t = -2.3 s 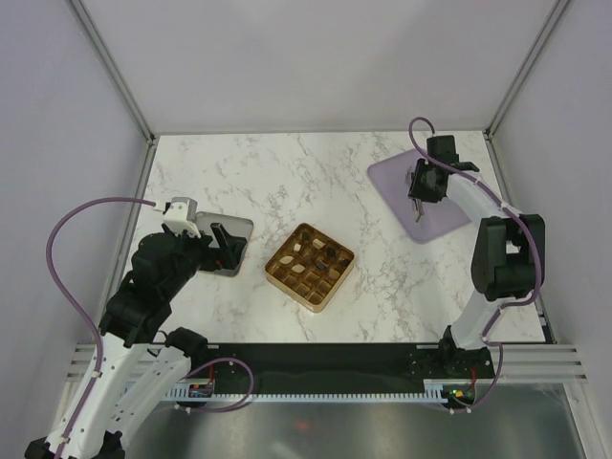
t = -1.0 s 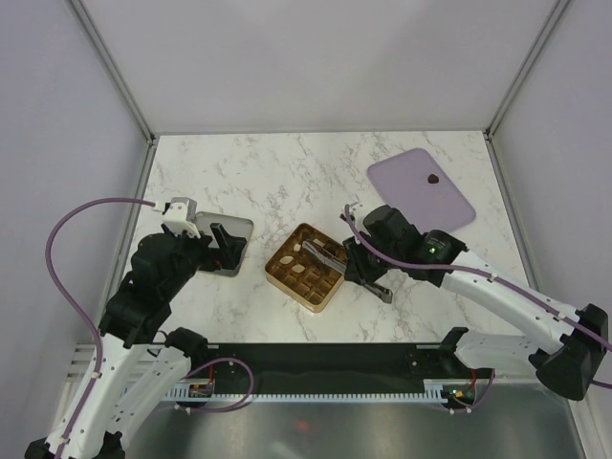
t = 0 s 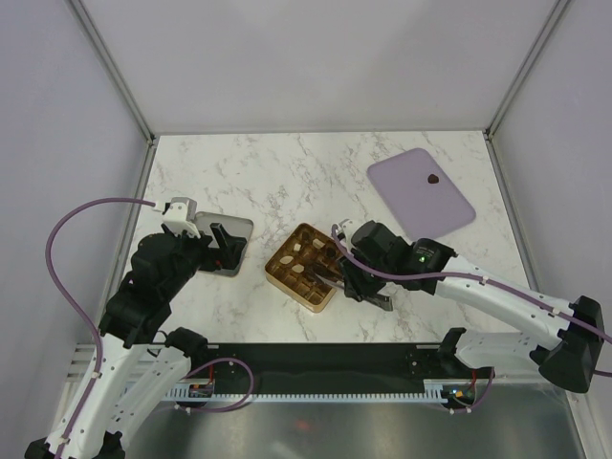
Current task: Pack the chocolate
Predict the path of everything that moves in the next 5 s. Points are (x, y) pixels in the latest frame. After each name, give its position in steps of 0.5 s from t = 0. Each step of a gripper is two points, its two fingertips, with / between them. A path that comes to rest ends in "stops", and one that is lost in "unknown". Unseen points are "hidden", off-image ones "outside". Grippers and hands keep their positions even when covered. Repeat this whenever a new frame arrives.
metal tongs: (352, 289) (358, 265) (396, 208) (435, 187) (440, 185) (432, 190) (427, 192) (409, 201) (401, 207) (410, 207) (408, 223)
robot's right gripper: (346, 293)/(356, 285) (341, 275)/(352, 267) (386, 208)/(399, 207) (428, 192)/(444, 195) (430, 191)/(446, 195) (425, 192)/(439, 195) (422, 193)/(433, 196) (404, 204)/(416, 205) (397, 212)/(409, 213) (404, 214)/(418, 214) (403, 230)/(418, 231)

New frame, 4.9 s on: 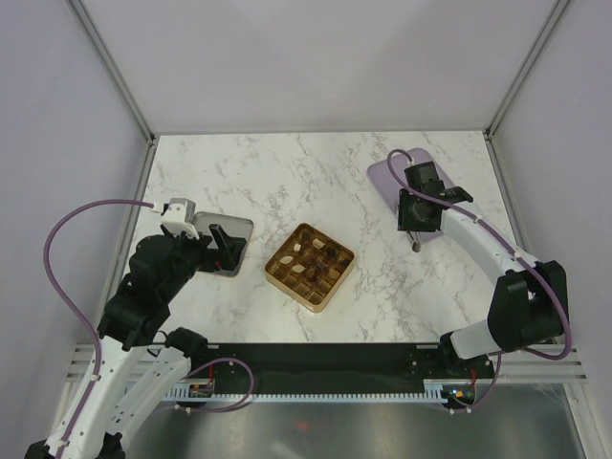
metal tongs: (408, 222) (408, 228) (407, 224) (388, 234) (359, 262) (360, 294) (363, 296) (362, 288) (353, 252) (347, 199) (345, 169)
dark chocolate piece: hidden hidden hidden hidden (325, 237) (319, 275) (323, 277) (326, 285) stops
robot's right gripper: (403, 228)/(418, 229) (404, 232)/(416, 232) (405, 227)/(416, 227) (384, 231)/(394, 230) (356, 271)/(364, 267) (360, 298)/(368, 293) (362, 302)/(371, 296) (361, 300)/(373, 293) (353, 269)/(364, 263) (347, 184)/(362, 181) (335, 173)/(349, 171)

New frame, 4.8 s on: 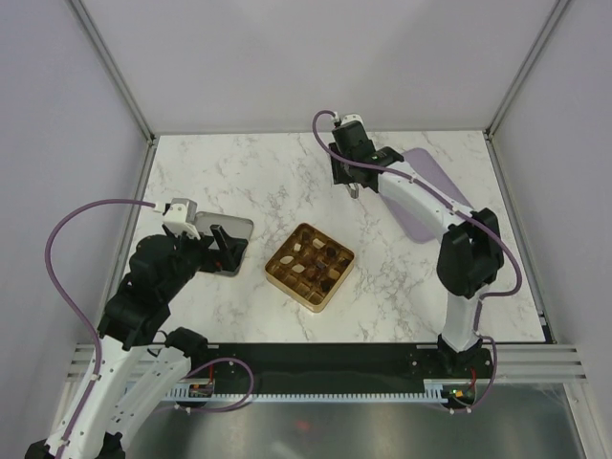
metal tongs: (347, 166) (340, 174) (338, 183) stops
bear-print tin lid: (216, 244) (216, 244) (216, 244) (216, 244) (216, 244) (216, 244) (216, 244) (216, 244) (216, 243) (224, 237) (253, 247)
robot's left gripper: (214, 237)/(245, 239) (215, 237)/(246, 240) (215, 237)/(247, 239) (216, 237)/(247, 239) (218, 238)/(249, 239) (226, 239)/(259, 237) (235, 245)/(258, 245) (243, 243)/(254, 243) (247, 246)/(248, 246) (252, 227)/(252, 227) (270, 231)/(270, 231)
robot's right gripper: (339, 175)/(353, 173) (334, 181)/(348, 180) (331, 187)/(348, 187) (327, 185)/(353, 186) (327, 163)/(358, 165) (357, 197)/(388, 193) (367, 207)/(398, 201) (369, 211)/(400, 203) (368, 214)/(399, 206) (354, 209)/(382, 199) (330, 229)/(346, 198)

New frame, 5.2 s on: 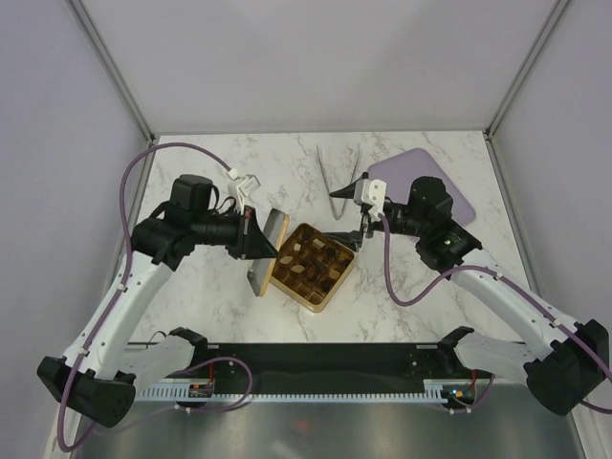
bear-print tin lid: (268, 251) (281, 263) (286, 266) (280, 257) (276, 238) (290, 231) (297, 237) (301, 247) (306, 257) (309, 261) (312, 263)
robot's left gripper: (277, 253)/(277, 253) (286, 270)/(286, 270) (292, 270)/(292, 270) (289, 245)/(290, 247) (228, 152)/(260, 154) (240, 210)/(267, 211) (248, 228)/(271, 227) (260, 245)/(278, 241) (265, 251)/(280, 247) (267, 253)/(280, 249) (268, 255)/(280, 252)
robot's right gripper: (323, 233)/(329, 196) (307, 252)/(298, 214) (306, 259)/(293, 228) (305, 248)/(303, 244) (305, 237)/(305, 233) (322, 225)/(324, 224) (322, 234)/(324, 234) (327, 241)/(328, 242) (330, 250)/(331, 252) (333, 255)/(334, 256) (337, 254)/(341, 258)

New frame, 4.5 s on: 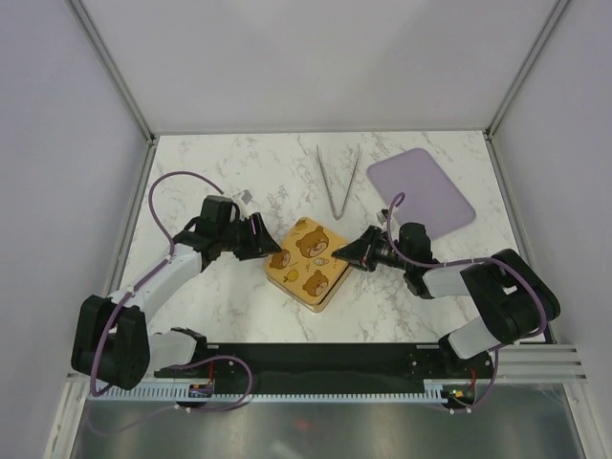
robot's left gripper: (267, 253)/(280, 249) (268, 256)/(280, 252) (269, 257)/(281, 253) (272, 255)/(283, 251) (272, 255)/(284, 251) (272, 255)/(283, 250) (276, 255)/(283, 252) (274, 254)/(280, 252) (271, 246)/(284, 242) (280, 251)/(288, 249) (276, 256)/(286, 254)
robot's right gripper: (333, 255)/(334, 256) (338, 254)/(341, 259) (353, 246)/(362, 251) (359, 246)/(370, 251) (354, 253)/(364, 258) (354, 251)/(362, 255) (355, 254)/(363, 257) (353, 252)/(360, 254) (351, 253)/(363, 257) (350, 255)/(363, 261) (351, 258)/(361, 264)

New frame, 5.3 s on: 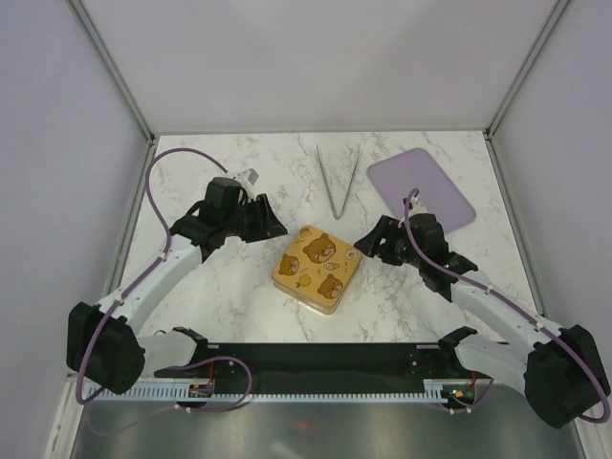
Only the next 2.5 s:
robot's left gripper: (275, 234)/(286, 232) (292, 255)/(292, 255) (290, 260)/(290, 260) (287, 258)/(287, 258) (255, 212)/(278, 215) (245, 212)/(269, 220)
robot's right gripper: (356, 245)/(372, 249) (325, 251)/(325, 251) (319, 280)/(319, 280) (323, 276)/(324, 276) (351, 220)/(379, 217) (382, 214)/(415, 214)

